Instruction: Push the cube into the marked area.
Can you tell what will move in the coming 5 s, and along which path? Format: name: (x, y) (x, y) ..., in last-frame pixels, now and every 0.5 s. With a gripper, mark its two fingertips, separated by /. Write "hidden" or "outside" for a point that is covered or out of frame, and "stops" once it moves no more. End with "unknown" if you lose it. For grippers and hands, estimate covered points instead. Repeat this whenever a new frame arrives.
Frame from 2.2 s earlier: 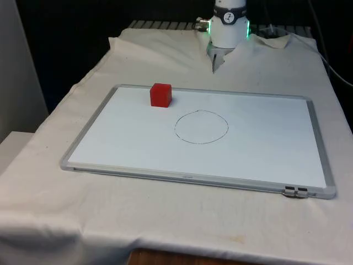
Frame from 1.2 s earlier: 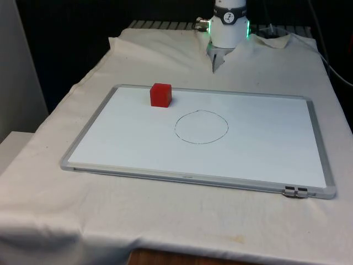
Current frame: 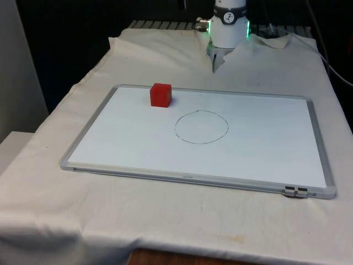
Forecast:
red cube: (161, 95) (161, 95) (161, 95) (161, 95) (161, 95) (161, 95) (161, 95) (161, 95) (164, 95) (167, 96) (174, 98)
black robot gripper: (180, 8)/(184, 8) (161, 21)/(164, 21) (147, 35)/(150, 35) (135, 51)/(138, 51) (124, 66)/(128, 66) (125, 76)/(128, 76) (133, 82)/(136, 82) (140, 88)/(143, 88) (149, 89)/(152, 89) (158, 88)/(161, 88) (169, 89)/(172, 89)

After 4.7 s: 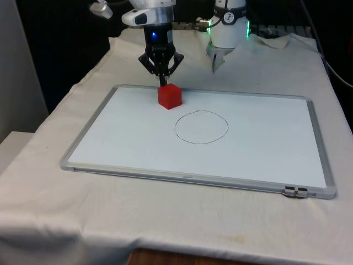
red cube: (170, 96) (176, 99) (176, 104) (173, 105) (167, 112) (161, 118) (161, 120) (161, 121) (162, 123) (169, 123) (181, 122)
black robot gripper: (162, 88)/(165, 88) (174, 90)/(177, 89) (176, 103)/(179, 103) (172, 105)/(174, 105) (164, 110)/(167, 110) (157, 116)/(159, 116) (152, 115)/(155, 115) (148, 115)/(151, 115) (146, 115)/(149, 115) (154, 116)/(157, 116) (166, 117)/(169, 117)

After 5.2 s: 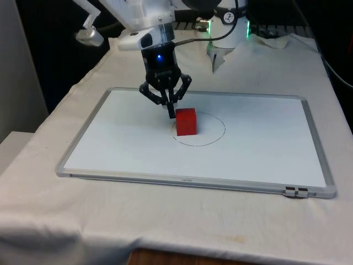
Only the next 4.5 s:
red cube: (186, 121) (202, 119) stops
black robot gripper: (171, 118)/(174, 117) (188, 115)/(191, 114) (184, 110)/(188, 110) (185, 89)/(188, 88) (183, 70)/(187, 69) (180, 59)/(183, 58) (175, 54)/(179, 53) (172, 56)/(177, 55) (172, 59)/(176, 59) (169, 60)/(173, 60)

